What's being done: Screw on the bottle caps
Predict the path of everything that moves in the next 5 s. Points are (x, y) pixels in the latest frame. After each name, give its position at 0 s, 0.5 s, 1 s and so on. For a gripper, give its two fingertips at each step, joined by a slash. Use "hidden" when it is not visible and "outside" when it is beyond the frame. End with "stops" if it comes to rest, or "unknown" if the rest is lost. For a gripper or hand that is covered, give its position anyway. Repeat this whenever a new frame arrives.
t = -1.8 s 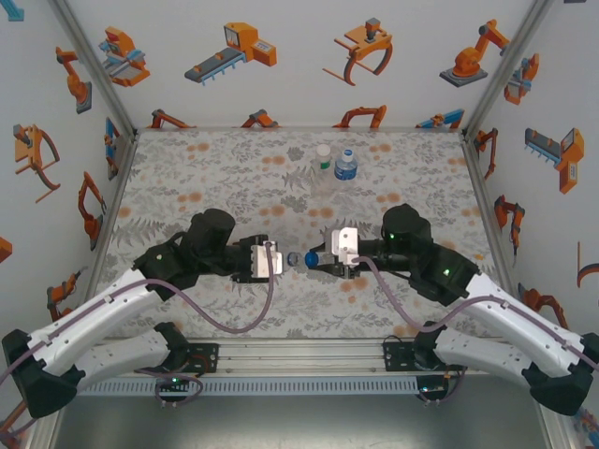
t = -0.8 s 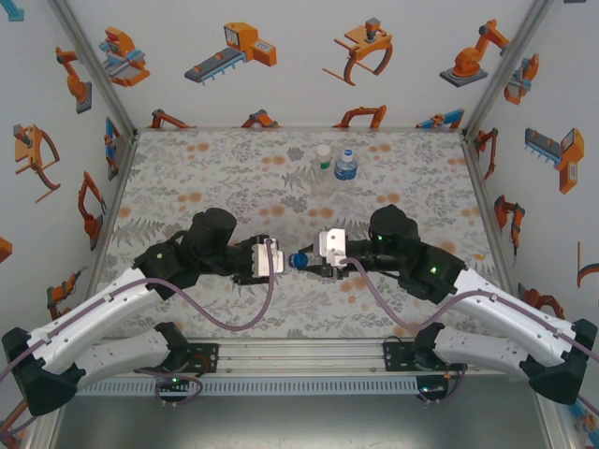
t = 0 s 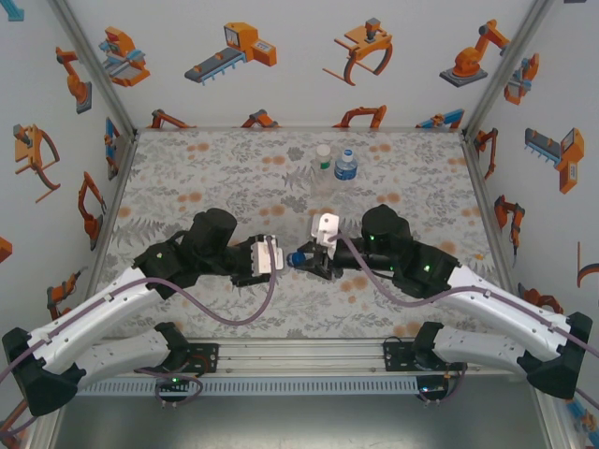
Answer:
blue bottle cap: (297, 259) (298, 253) (298, 253) (303, 253) (304, 256) (305, 262) (305, 261) (305, 260) (307, 251) stops
clear plastic bottle: (273, 262) (274, 256) (274, 256) (277, 257) (278, 260) (279, 265) (279, 265) (279, 264) (282, 256) stops
robot's left gripper: (280, 255)/(281, 274) (283, 249)/(284, 267) (282, 250)/(283, 268) (286, 249)/(288, 267) (289, 255)/(289, 273) (289, 259)/(289, 278) (290, 258)/(290, 277) (290, 259)/(290, 277) (292, 249)/(293, 267) stops
robot's right gripper: (290, 258)/(293, 244) (303, 231)/(311, 232) (305, 231)/(313, 236) (307, 215)/(325, 220) (304, 227)/(318, 210) (305, 267)/(306, 241) (302, 270)/(302, 248) (299, 262)/(300, 248) (310, 230)/(318, 229) (317, 222)/(329, 226) (318, 246)/(328, 224)

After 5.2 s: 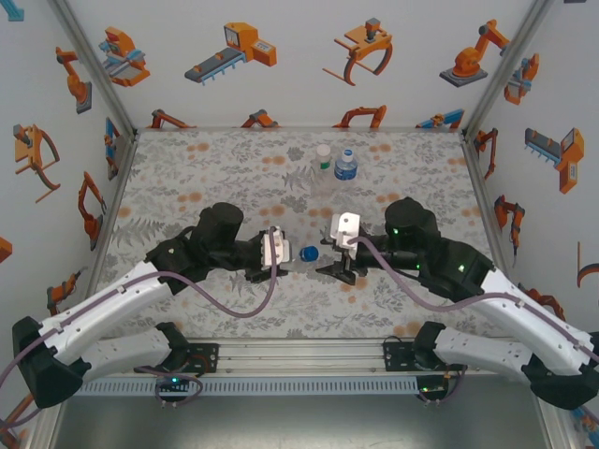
blue bottle cap: (310, 254) (310, 258) (308, 254) (312, 251) (318, 249) (321, 253) (319, 254) (317, 255) (314, 255) (315, 241) (318, 238)
clear plastic bottle: (284, 259) (284, 262) (283, 258) (287, 255) (293, 253) (295, 257) (294, 258) (291, 258) (289, 258) (291, 247) (294, 244)
robot's left gripper: (295, 252)/(295, 270) (296, 256)/(295, 275) (295, 255)/(295, 273) (297, 244)/(298, 262) (305, 248)/(305, 265) (308, 253)/(306, 271) (306, 253)/(304, 272) (304, 255)/(302, 274) (302, 255)/(300, 273) (302, 239)/(303, 257) (306, 236)/(308, 254)
robot's right gripper: (311, 262)/(315, 238) (305, 267)/(305, 247) (303, 256)/(305, 242) (314, 226)/(322, 229) (318, 217)/(335, 217) (316, 253)/(323, 227) (316, 266)/(317, 243) (311, 264)/(311, 245) (309, 260)/(310, 245) (318, 221)/(327, 221) (319, 215)/(333, 216)

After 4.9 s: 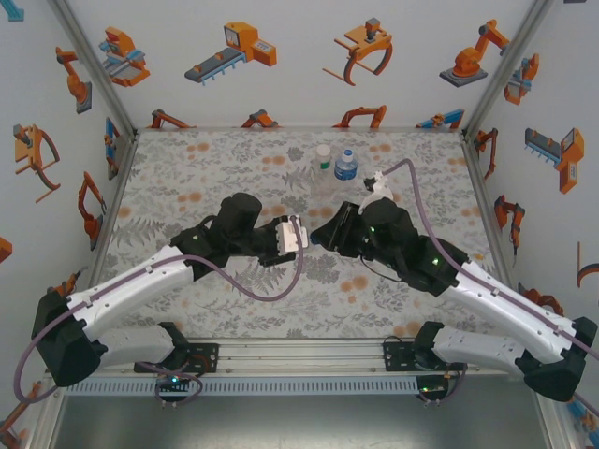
blue bottle cap: (317, 237) (321, 242) (323, 251) (322, 254) (322, 253) (321, 245) (320, 235) (323, 239) (326, 248) stops
clear plastic bottle: (293, 243) (296, 248) (298, 254) (298, 258) (297, 257) (295, 250) (295, 241) (297, 245) (301, 253) stops
robot's left gripper: (304, 236)/(306, 253) (309, 240)/(309, 258) (311, 248)/(310, 267) (311, 251)/(309, 270) (311, 252)/(309, 270) (307, 243)/(307, 262) (306, 234)/(307, 252) (311, 240)/(311, 258) (314, 248)/(313, 266) (317, 252)/(315, 270) (317, 253)/(314, 271)
robot's right gripper: (322, 216)/(333, 219) (312, 232)/(323, 213) (318, 266)/(319, 241) (316, 264)/(318, 242) (315, 259)/(317, 242) (315, 231)/(323, 223) (328, 213)/(336, 217) (327, 206)/(341, 201) (320, 254)/(324, 232) (322, 261)/(324, 239) (318, 256)/(320, 242)

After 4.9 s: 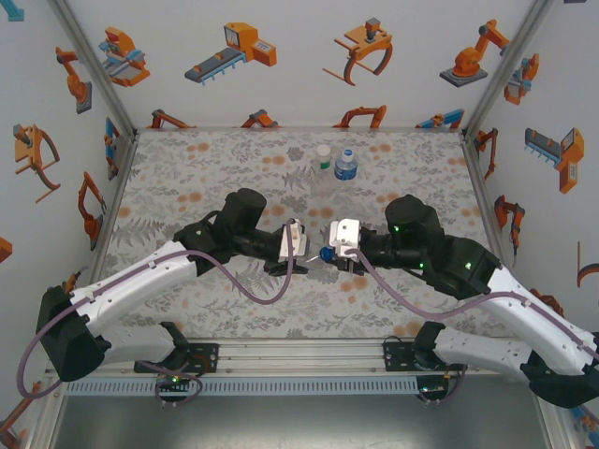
blue bottle cap: (328, 254) (326, 247) (327, 247) (329, 248) (330, 249) (331, 251) (330, 252) (329, 252) (329, 247) (329, 240) (330, 236)
clear plastic bottle: (302, 257) (301, 252) (302, 252) (303, 253) (305, 254) (305, 256) (305, 256) (304, 256) (304, 252) (304, 245) (304, 242)
robot's left gripper: (317, 252)/(314, 271) (315, 248)/(313, 266) (315, 240)/(315, 257) (318, 240)/(317, 258) (320, 247)/(318, 266) (321, 249)/(318, 268) (320, 250)/(317, 269) (319, 250)/(316, 269) (319, 249)/(316, 268) (317, 235)/(317, 253) (319, 234)/(319, 252)
robot's right gripper: (318, 258)/(320, 241) (319, 235)/(327, 226) (335, 218)/(344, 222) (335, 211)/(347, 205) (320, 255)/(325, 234) (323, 255)/(328, 234) (324, 254)/(328, 236) (323, 254)/(328, 236) (324, 246)/(329, 233) (338, 215)/(347, 218) (342, 204)/(354, 203)

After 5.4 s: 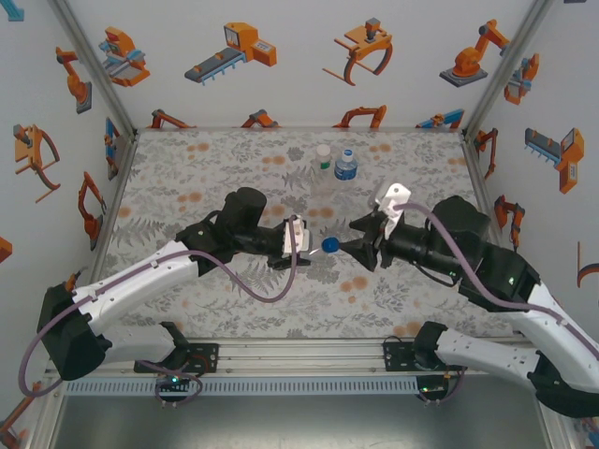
robot's left gripper: (319, 244)/(318, 262) (317, 253)/(314, 271) (316, 254)/(313, 272) (316, 255)/(313, 273) (316, 254)/(313, 272) (316, 239)/(316, 257) (316, 232)/(317, 250) (316, 243)/(315, 261) (315, 250)/(313, 269) stops
robot's right gripper: (336, 231)/(346, 213) (325, 263)/(327, 239) (320, 264)/(322, 243) (320, 262)/(322, 242) (320, 256)/(322, 242) (330, 220)/(340, 220) (335, 209)/(346, 211) (330, 239)/(339, 217) (321, 260)/(323, 237) (318, 259)/(319, 238) (316, 253)/(318, 239)

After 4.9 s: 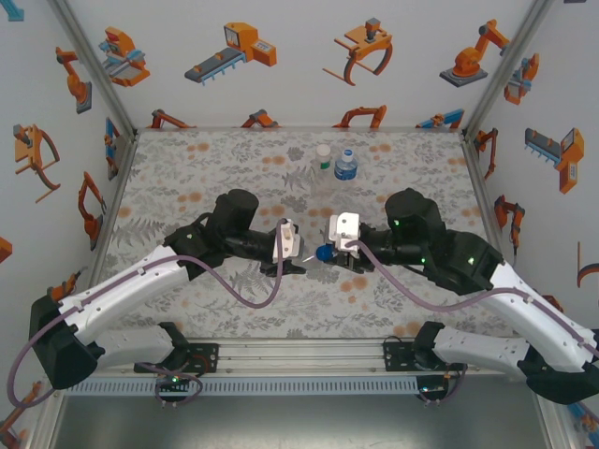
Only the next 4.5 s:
blue bottle cap: (325, 253) (323, 241) (325, 239) (326, 249) (324, 255) (321, 261) (324, 254) (324, 245) (325, 254) (323, 263)
robot's left gripper: (314, 252)/(311, 270) (312, 240)/(313, 258) (314, 237)/(315, 255) (314, 254)/(311, 272) (312, 261)/(308, 279) (311, 261)/(307, 279) (312, 255)/(310, 273) (314, 247)/(313, 265) (315, 253)/(313, 271) (312, 264)/(308, 282)
robot's right gripper: (317, 256)/(318, 241) (327, 220)/(337, 220) (325, 211)/(338, 210) (325, 260)/(329, 234) (318, 270)/(317, 249) (315, 268)/(314, 251) (317, 243)/(324, 234) (330, 222)/(339, 226) (319, 228)/(331, 214) (316, 271)/(316, 248)

